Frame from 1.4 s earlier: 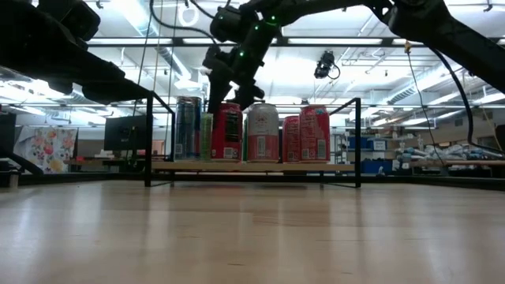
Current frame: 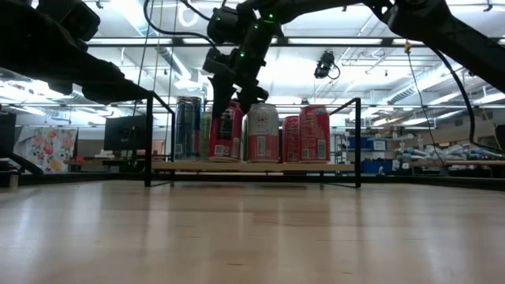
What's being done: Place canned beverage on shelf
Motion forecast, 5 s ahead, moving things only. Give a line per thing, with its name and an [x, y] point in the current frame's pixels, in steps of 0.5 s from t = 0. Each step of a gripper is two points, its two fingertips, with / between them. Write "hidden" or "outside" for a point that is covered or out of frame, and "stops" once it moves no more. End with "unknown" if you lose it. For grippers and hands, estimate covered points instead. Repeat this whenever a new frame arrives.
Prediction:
robot's left gripper: [148, 93]/[121, 75] [148, 93]/[121, 75] [146, 75]/[118, 50] [126, 56]/[94, 23] [131, 53]/[109, 21] [124, 53]/[106, 20] [128, 55]/[114, 34] [129, 53]/[119, 30] stops
robot's right gripper: [214, 117]/[233, 123] [213, 112]/[232, 119] [218, 67]/[234, 73] [224, 64]/[240, 72] [278, 54]/[285, 74] [345, 51]/[343, 77] [366, 57]/[359, 86] [361, 66]/[359, 90] stops

